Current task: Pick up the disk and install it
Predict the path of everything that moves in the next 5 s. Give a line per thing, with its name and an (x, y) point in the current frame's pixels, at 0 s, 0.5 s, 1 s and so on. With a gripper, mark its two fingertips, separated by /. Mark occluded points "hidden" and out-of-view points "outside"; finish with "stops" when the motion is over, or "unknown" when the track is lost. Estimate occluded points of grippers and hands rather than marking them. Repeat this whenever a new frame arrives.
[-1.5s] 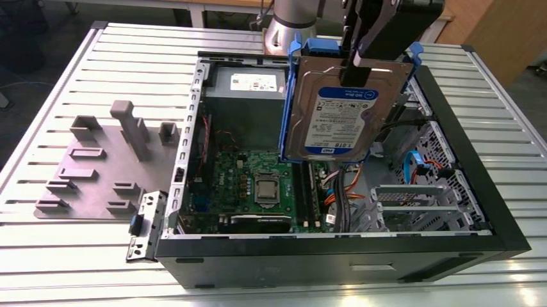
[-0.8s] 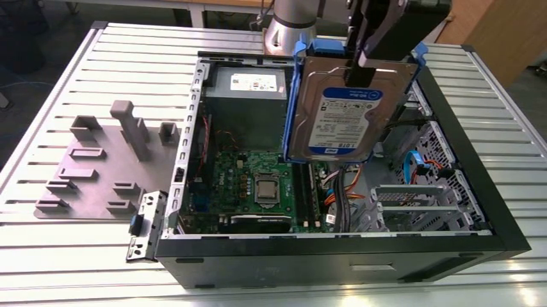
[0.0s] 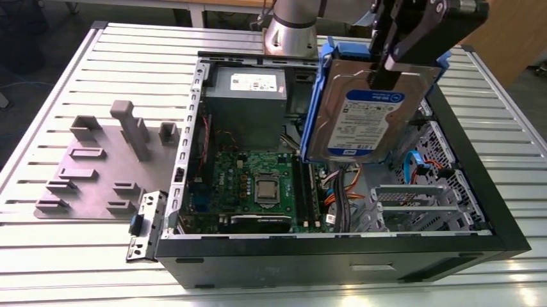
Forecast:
hard disk in blue caddy: (366, 110) (373, 118) (380, 126) (387, 134) (392, 137) (396, 139) (401, 140) (406, 142) (411, 145) (416, 148) (421, 152)
gripper: (370, 71)/(376, 86) (373, 82)/(380, 99) (380, 93)/(386, 111) (392, 99)/(400, 117) (405, 102)/(414, 121) (415, 105)/(424, 123) (417, 105)/(426, 123) (417, 105)/(427, 124) (421, 109)/(430, 128) (424, 113)/(434, 133) (435, 115)/(445, 134)

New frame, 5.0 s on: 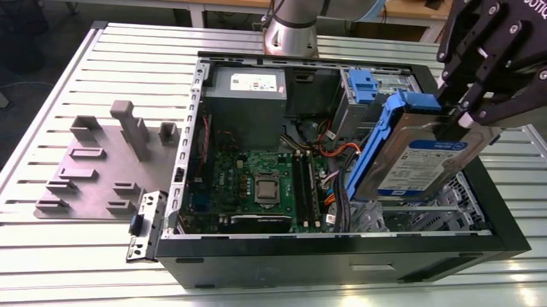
hard disk in blue caddy: (421, 152) (428, 152) (435, 152) (437, 152) (438, 152) (440, 152) (441, 153) (444, 153) (449, 153) (456, 154) (457, 154)
gripper: (435, 115)/(445, 134) (446, 115)/(457, 134) (449, 115)/(460, 134) (453, 115)/(464, 134) (453, 115)/(464, 134) (453, 115)/(464, 134) (454, 116)/(465, 135) (455, 116)/(467, 135) (464, 117)/(476, 136) (472, 118)/(485, 136) (471, 118)/(484, 137)

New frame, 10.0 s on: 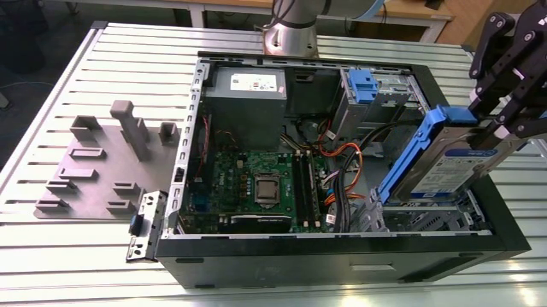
hard disk in blue caddy: (454, 159) (452, 161) (450, 163) (448, 164) (445, 168) (442, 171) (439, 175) (435, 178) (432, 181) (429, 184) (426, 187)
gripper: (466, 125)/(479, 143) (466, 125)/(478, 143) (464, 128)/(476, 146) (460, 132)/(472, 150) (455, 137)/(466, 155) (451, 142)/(461, 160) (447, 147)/(457, 165) (442, 152)/(452, 170) (439, 157)/(448, 174) (435, 161)/(444, 178) (431, 165)/(440, 182)

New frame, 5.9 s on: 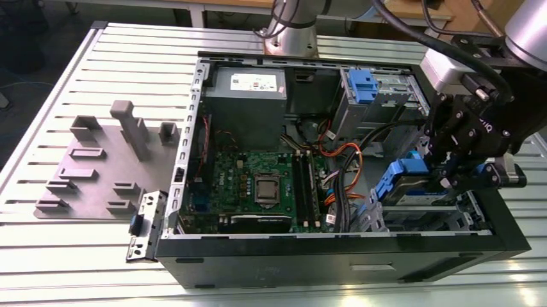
hard disk in blue caddy: (421, 192) (416, 197) (411, 202) (407, 206) stops
gripper: (426, 171)/(434, 187) (426, 170)/(434, 188) (425, 166)/(437, 191) (425, 166)/(437, 191) (425, 165)/(437, 191) (427, 163)/(440, 189) stops

